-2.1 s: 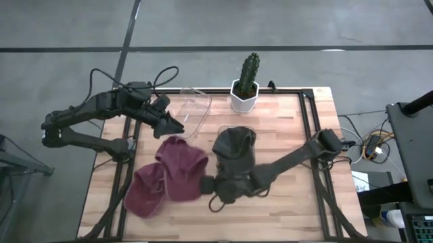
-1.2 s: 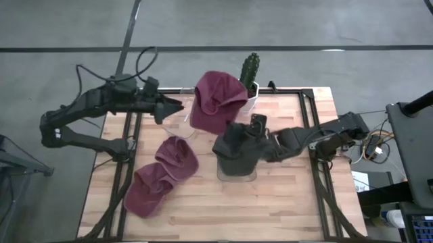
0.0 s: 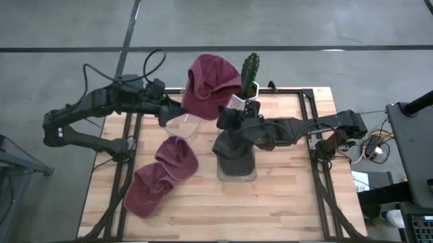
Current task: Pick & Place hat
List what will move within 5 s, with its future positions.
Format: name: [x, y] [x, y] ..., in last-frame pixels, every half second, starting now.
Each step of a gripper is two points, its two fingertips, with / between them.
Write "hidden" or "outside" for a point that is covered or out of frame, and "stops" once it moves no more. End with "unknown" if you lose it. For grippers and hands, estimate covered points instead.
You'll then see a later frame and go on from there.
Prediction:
maroon baseball cap: [210, 86] [207, 89] [197, 86] [183, 84] [185, 102] [187, 112] [187, 117] stops
robot's left gripper: [185, 105]/[187, 109] [185, 106]/[185, 107] [178, 107]/[178, 107] [168, 100]/[168, 100] [168, 109]/[168, 109] [174, 117]/[175, 118] [167, 121]/[172, 123] [172, 109]/[176, 111] [169, 101]/[171, 103] [167, 102]/[169, 103] [185, 125]/[185, 128]
robot's right gripper: [220, 107]/[220, 107] [216, 110]/[217, 110] [209, 118]/[213, 118] [203, 139]/[209, 134] [202, 143]/[208, 138] [202, 143]/[207, 137] [203, 142]/[209, 136] [207, 137]/[214, 131] [209, 138]/[216, 135] [206, 139]/[213, 136] [223, 145]/[227, 141]

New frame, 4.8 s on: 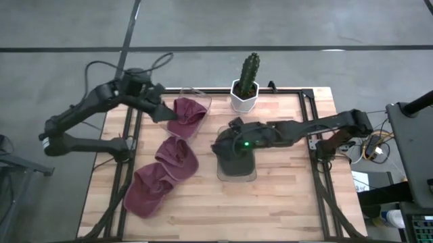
maroon baseball cap: [177, 159] [177, 159] [177, 159] [177, 159] [181, 160] [190, 159] [200, 166] [200, 174] [200, 172] [204, 151] [218, 111]
robot's left gripper: [178, 115]/[179, 118] [194, 142]/[193, 147] [196, 145]/[194, 151] [195, 150]/[192, 155] [191, 151]/[191, 152] [193, 140]/[193, 140] [202, 149]/[202, 150] [204, 156]/[203, 156] [203, 154]/[203, 155] [207, 130]/[207, 135] [198, 106]/[200, 110]
robot's right gripper: [211, 146]/[216, 142] [233, 147]/[237, 143] [236, 155]/[240, 151] [235, 155]/[239, 151] [235, 156]/[239, 152] [234, 159]/[238, 154] [223, 148]/[227, 143] [209, 160]/[213, 155] [211, 161]/[211, 160] [221, 154]/[221, 154] [238, 113]/[238, 113]

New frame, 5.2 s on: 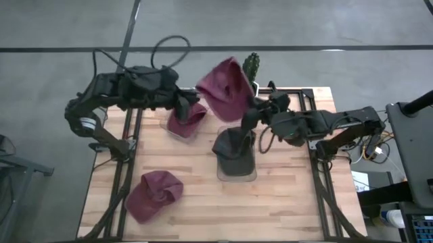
maroon baseball cap: [226, 89] [233, 65] [231, 64] [229, 64] [228, 67] [226, 70] [224, 70] [217, 73] [201, 82] [186, 96] [183, 107]
robot's left gripper: [195, 94]/[199, 98] [201, 83]/[205, 85] [207, 79]/[210, 81] [208, 79]/[212, 81] [204, 75]/[208, 78] [209, 81]/[213, 84] [213, 86]/[213, 86] [205, 87]/[205, 87] [180, 91]/[180, 92] [171, 95]/[171, 95] [169, 108]/[169, 109]
robot's right gripper: [248, 98]/[248, 98] [257, 78]/[257, 78] [255, 77]/[255, 77] [252, 79]/[252, 78] [252, 82]/[253, 82] [252, 82]/[252, 81] [250, 83]/[250, 83] [245, 86]/[248, 85] [240, 103]/[250, 95] [239, 109]/[249, 101] [234, 114]/[243, 106]

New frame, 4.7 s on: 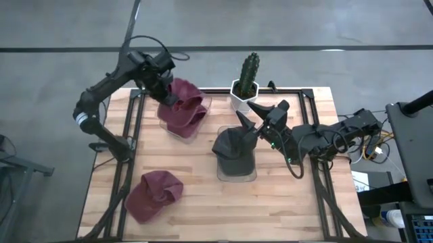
maroon baseball cap: [181, 104] [183, 110] [185, 115] stops
maroon baseball cap: [154, 196] [154, 196] [154, 196] [154, 196] [154, 196] [154, 196] [154, 196] [153, 196] [156, 195] [175, 183] [187, 133]
robot's left gripper: [166, 102]/[166, 102] [173, 108]/[174, 108] [173, 108]/[175, 109] [165, 122]/[169, 124] [155, 153]/[159, 156] [137, 179]/[141, 184] [134, 184]/[139, 188] [140, 186]/[144, 190] [142, 191]/[142, 191] [153, 182]/[153, 182] [173, 135]/[173, 135]
robot's right gripper: [237, 111]/[247, 103] [232, 115]/[242, 107] [231, 115]/[241, 108] [230, 120]/[239, 112] [229, 123]/[238, 114] stops

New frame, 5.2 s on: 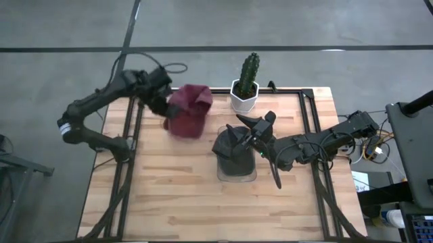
robot's left gripper: [172, 116]/[172, 116] [171, 105]/[171, 105] [171, 105]/[173, 107] [163, 93]/[168, 96] [177, 92]/[179, 93] [182, 95]/[182, 95] [164, 107]/[164, 107] [164, 117]/[164, 117] [168, 127]/[168, 127] [167, 132]/[167, 132] [167, 138]/[167, 138]
robot's right gripper: [227, 124]/[236, 116] [227, 124]/[236, 116] [227, 124]/[236, 115] [227, 124]/[236, 115] [222, 129]/[225, 126] [226, 132]/[226, 132] [249, 124]/[249, 124] [244, 139]/[244, 139] [264, 142]/[264, 142] [280, 143]/[280, 143] [281, 145]/[281, 145]

